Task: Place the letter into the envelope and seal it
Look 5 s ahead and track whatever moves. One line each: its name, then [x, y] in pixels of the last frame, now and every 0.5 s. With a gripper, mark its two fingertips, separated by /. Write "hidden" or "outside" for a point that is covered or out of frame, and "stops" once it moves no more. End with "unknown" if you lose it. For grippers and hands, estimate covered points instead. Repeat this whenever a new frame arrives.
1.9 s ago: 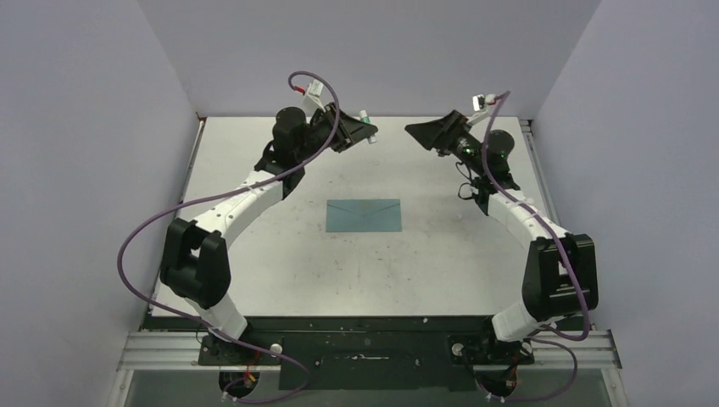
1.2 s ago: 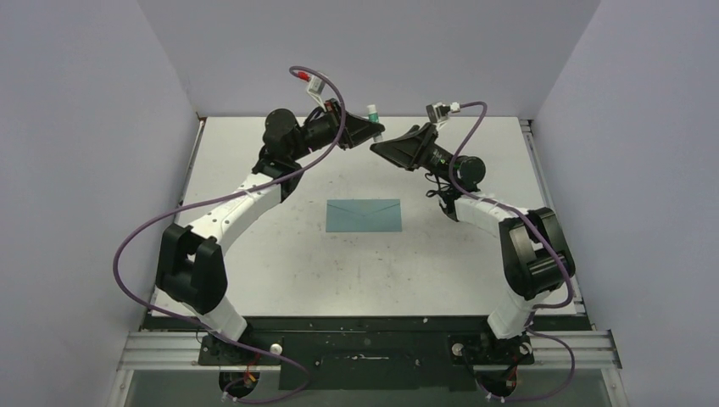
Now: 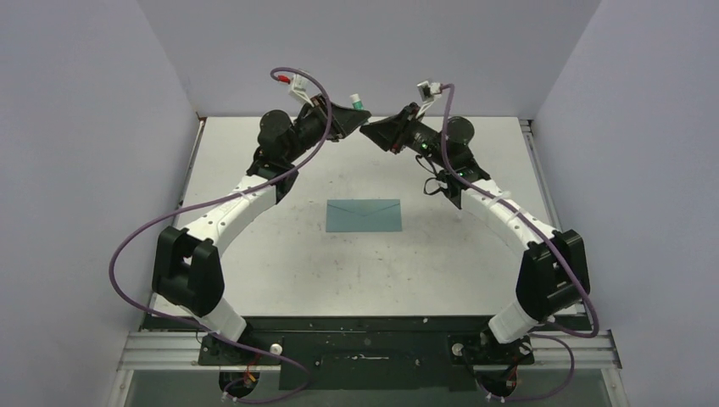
green and white glue stick: [361, 111] [359, 124] [368, 132] [374, 140] [376, 143] [375, 144] [374, 131] [368, 126] [366, 139] [370, 147] [373, 152]
robot's left gripper: [368, 114]/[370, 113] [364, 127]/[367, 126] [372, 132]/[376, 132] [377, 138]/[380, 141] [382, 141]/[385, 145] [379, 142]/[384, 147] [380, 137]/[382, 139] [364, 133]/[368, 135] [368, 148]/[371, 152] [372, 150]/[374, 156] [373, 156]/[376, 162]
robot's right gripper: [361, 128]/[364, 126] [361, 141]/[367, 137] [390, 146]/[411, 140] [398, 128]/[414, 123] [367, 130]/[377, 125] [369, 127]/[375, 126] [374, 113]/[378, 114] [411, 118]/[434, 127] [459, 181]/[486, 196] [457, 205]/[478, 214] [450, 220]/[466, 224]

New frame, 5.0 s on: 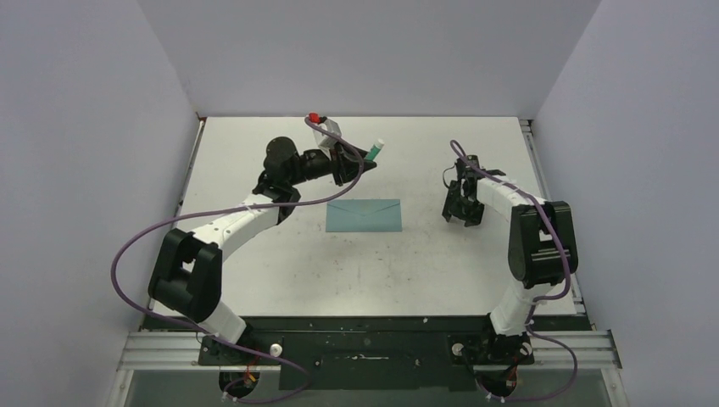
green and white glue stick: [373, 152] [371, 155] [372, 156] [372, 158] [371, 168] [371, 178] stops
small translucent glue cap: [458, 217] [458, 218] [458, 218] [454, 214] [431, 192] hidden hidden hidden [381, 165] stops
robot's left gripper: [374, 156]/[376, 161] [372, 159]/[374, 164] [373, 160]/[375, 166] [372, 161]/[375, 167] [371, 173]/[373, 179] [371, 180]/[373, 186] stops
robot's right gripper: [450, 220]/[466, 224] [453, 219]/[465, 221] [454, 218]/[464, 220] [452, 215]/[459, 217] [416, 179]/[422, 180] [389, 156]/[392, 157] [389, 166]/[392, 167] [383, 167]/[386, 168] [384, 162]/[386, 163] [382, 165]/[384, 166] [380, 170]/[383, 171]

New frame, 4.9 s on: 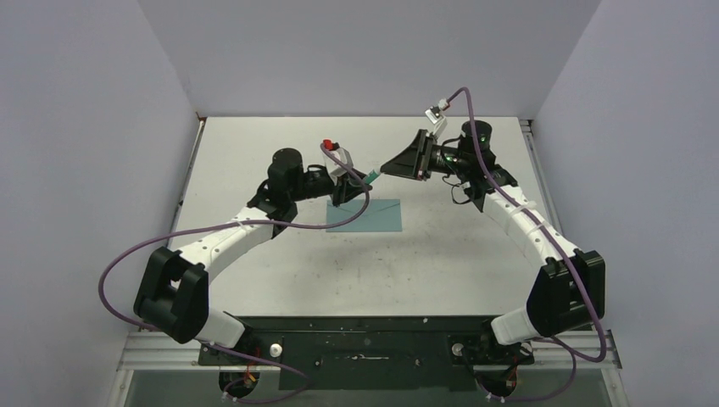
green and white glue stick: [370, 178] [371, 181] hidden hidden hidden [380, 196] [383, 192] [382, 192] [381, 193] [377, 194] [381, 191]
small translucent glue cap: [380, 170] hidden hidden hidden hidden hidden [395, 186] [394, 184] [392, 187] hidden hidden
robot's left gripper: [370, 179]/[372, 185] [366, 181]/[367, 188] [366, 183]/[366, 190] [366, 191]/[366, 198] [369, 194]/[369, 201] [375, 197]/[376, 204] [380, 194]/[382, 200] [379, 194]/[380, 200] stops
robot's right gripper: [381, 169]/[383, 170] [380, 176]/[383, 178] [377, 184]/[380, 186] [377, 193]/[380, 196] [377, 195]/[380, 199] [384, 192]/[388, 196] [385, 179]/[399, 185] [386, 177]/[393, 181] [386, 181]/[391, 184] [385, 188]/[388, 189] [384, 191]/[388, 193]

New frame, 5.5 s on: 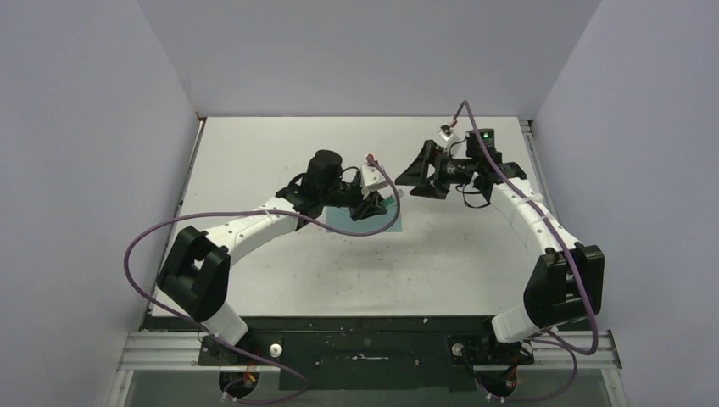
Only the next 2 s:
green and white glue stick: [389, 201] hidden [353, 255] stops
small translucent glue cap: [400, 193] hidden [352, 263] stops
robot's left gripper: [386, 203]/[387, 209] [366, 226]/[370, 228] [348, 259]/[355, 260] [333, 250]/[359, 252] [280, 213]/[317, 212]
robot's right gripper: [396, 181]/[411, 191] [418, 171]/[440, 183] [422, 189]/[446, 202] [428, 204]/[455, 216] [467, 196]/[502, 210]

